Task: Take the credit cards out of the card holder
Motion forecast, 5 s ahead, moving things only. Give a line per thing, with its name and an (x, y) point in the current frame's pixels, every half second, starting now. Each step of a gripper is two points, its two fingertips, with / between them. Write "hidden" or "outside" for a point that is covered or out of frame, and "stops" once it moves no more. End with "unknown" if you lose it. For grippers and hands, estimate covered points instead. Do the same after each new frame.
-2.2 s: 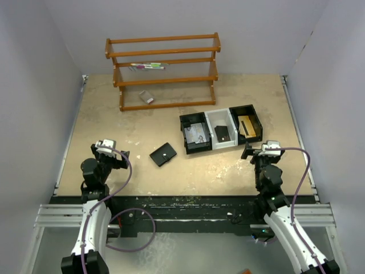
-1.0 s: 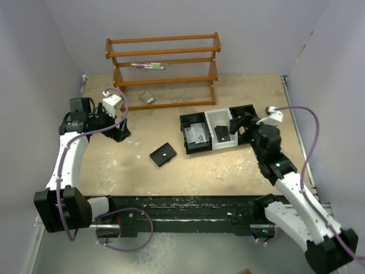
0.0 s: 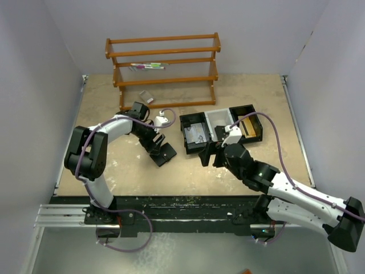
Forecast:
robot's left gripper: (153, 145)/(159, 154) (159, 150)/(160, 152) (158, 150)/(158, 150) (150, 147)/(158, 161) (153, 150)/(157, 158) (158, 157)/(158, 157) (160, 156)/(160, 156) (160, 155)/(160, 155) (164, 152)/(164, 152) (162, 147)/(162, 163) (161, 163)/(160, 165)
robot's right gripper: (199, 153)/(217, 151) (199, 154)/(217, 151) (193, 160)/(210, 156) (180, 164)/(196, 162) (174, 170)/(189, 168) (163, 173)/(176, 172) (160, 172)/(173, 172) (181, 166)/(190, 159) (175, 167)/(178, 156) (173, 159)/(173, 158) (167, 158)/(166, 156)

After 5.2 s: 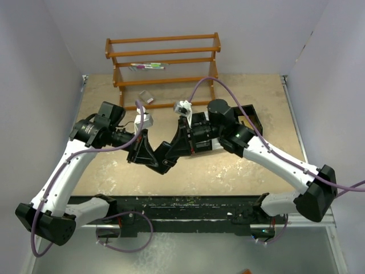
black card holder with blue sleeves: (163, 158) (157, 133) (151, 127) (149, 126) (148, 127) (147, 127) (145, 127) (145, 130) (148, 130) (152, 132) (153, 139)
robot's left gripper: (159, 163)/(159, 164) (154, 139)/(154, 139) (147, 132)/(147, 133) (147, 134)/(147, 135) (147, 134)/(147, 135) (144, 133)/(145, 134) (141, 133)/(141, 133) (138, 134)/(139, 135) (136, 126)/(137, 127) (147, 137)/(147, 138) (148, 145)/(148, 146)
robot's right gripper: (165, 156)/(164, 153) (178, 120)/(189, 112) (150, 135)/(163, 128) (143, 130)/(156, 126) (149, 127)/(159, 125) (149, 126)/(156, 126) (149, 128)/(153, 128) (148, 131)/(151, 131) (169, 151)/(173, 151) (167, 152)/(177, 135) (156, 153)/(161, 140)

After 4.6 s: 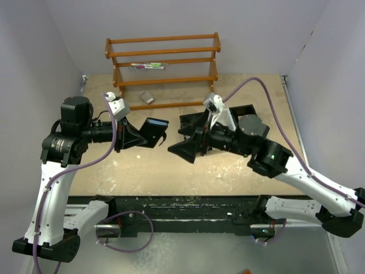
black card holder with blue sleeves: (152, 133) (154, 140) (154, 146) (153, 147) (154, 147) (153, 149) (151, 144) (147, 132) (149, 134) (152, 136) (148, 139)
robot's left gripper: (147, 138)/(147, 139) (148, 146)/(148, 147) (149, 151)/(149, 152) (149, 153)/(149, 154) (149, 153)/(148, 154) (148, 154)/(148, 155) (151, 146)/(146, 160) (140, 126)/(149, 146) (139, 134)/(144, 144) (140, 133)/(147, 149) (140, 136)/(146, 146)
robot's right gripper: (167, 148)/(176, 131) (157, 154)/(162, 142) (163, 158)/(164, 150) (161, 156)/(160, 146) (163, 157)/(161, 151) (163, 157)/(162, 153) (160, 148)/(160, 147) (152, 140)/(152, 140) (158, 141)/(158, 141) (159, 142)/(159, 142) (155, 145)/(155, 145)

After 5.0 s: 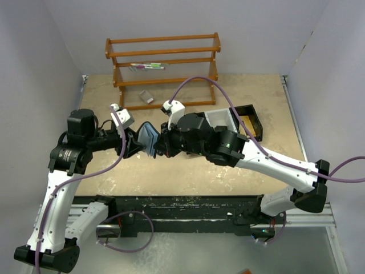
black card holder with blue sleeves: (148, 139) (148, 140) (147, 141) (145, 140) (144, 139) (146, 140) (149, 143) (152, 146) (155, 149) (157, 149) (160, 152)
black credit card: hidden hidden hidden hidden hidden (140, 137) (140, 140) (142, 143) (146, 145) (148, 147) (151, 152)
black credit card: hidden hidden hidden hidden hidden (154, 143) (156, 146) (159, 148) (163, 151) (166, 154) (169, 156)
robot's left gripper: (140, 135)/(146, 146) (142, 136)/(149, 149) (142, 135)/(149, 149) (140, 136)/(148, 149) (133, 133)/(140, 142) (140, 137)/(142, 141) (145, 144)/(146, 144) (146, 137)/(146, 137) (150, 143)/(150, 143) (151, 142)/(152, 146) (153, 145)/(152, 152)
robot's right gripper: (155, 145)/(155, 145) (155, 146)/(155, 146) (153, 148)/(154, 148) (152, 149)/(153, 149) (156, 148)/(156, 148) (157, 153)/(157, 152) (163, 156)/(164, 155) (173, 148)/(184, 138) (163, 150)/(166, 138) (163, 151)/(163, 150) (166, 154)/(165, 153)

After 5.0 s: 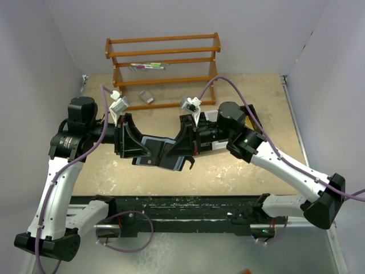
black card holder with blue sleeves: (160, 152) (162, 152) (161, 157) (161, 155) (160, 149) (160, 143) (161, 140) (160, 142) (159, 144) (160, 146) (153, 134)
black credit card: (151, 152) (152, 152) (152, 157) (151, 156) (152, 150) (153, 144) (154, 141) (153, 143) (154, 145) (161, 147) (192, 130)
black credit card: (169, 156) (171, 157) (170, 158) (169, 158) (170, 152) (170, 144) (172, 141) (172, 143) (172, 145) (175, 148) (163, 134)
robot's left gripper: (153, 145)/(152, 152) (150, 145)/(151, 148) (153, 149)/(152, 157) (149, 147)/(152, 154) (152, 156)/(152, 156) (152, 146)/(152, 146) (155, 140)/(155, 141) (154, 142)/(154, 142) (153, 145)/(153, 146) (153, 148)/(153, 148) (150, 136)/(150, 136)
robot's right gripper: (166, 154)/(165, 153) (167, 155)/(167, 154) (165, 156)/(165, 155) (165, 156)/(165, 155) (165, 156)/(165, 151) (177, 127)/(182, 119) (161, 149)/(164, 144) (159, 148)/(159, 146) (159, 150)/(159, 149) (166, 152)/(166, 152) (191, 137)/(191, 137)

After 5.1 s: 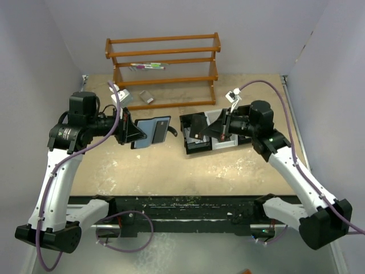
black card holder with blue sleeves: (151, 132) (148, 135) (149, 137) (150, 138) (150, 139) (152, 139) (153, 143) (153, 148) (153, 150) (156, 152) (158, 152)
black credit card: (198, 127) (219, 121) (224, 124) (221, 128) (222, 132) (221, 133) hidden hidden hidden hidden hidden
black credit card: (160, 132) (157, 135) (157, 138) (158, 139) (159, 139) (162, 140) (163, 144) (164, 150) (163, 152) (166, 157) (164, 161)
robot's left gripper: (146, 135)/(146, 135) (142, 137)/(142, 137) (143, 140)/(143, 140) (143, 140)/(143, 140) (143, 140)/(143, 140) (145, 141)/(145, 141) (147, 144)/(147, 144) (146, 151)/(146, 151) (147, 152)/(147, 152) (147, 152)/(147, 153) (142, 136)/(148, 157)
robot's right gripper: (201, 132)/(201, 132) (222, 123)/(222, 123) (225, 129)/(225, 129) (219, 131)/(219, 131) (218, 133)/(224, 132) (215, 110)/(229, 108) (174, 119)/(188, 107) (156, 145)/(164, 126) (152, 151)/(157, 132) (150, 148)/(150, 147) (155, 141)/(155, 140)

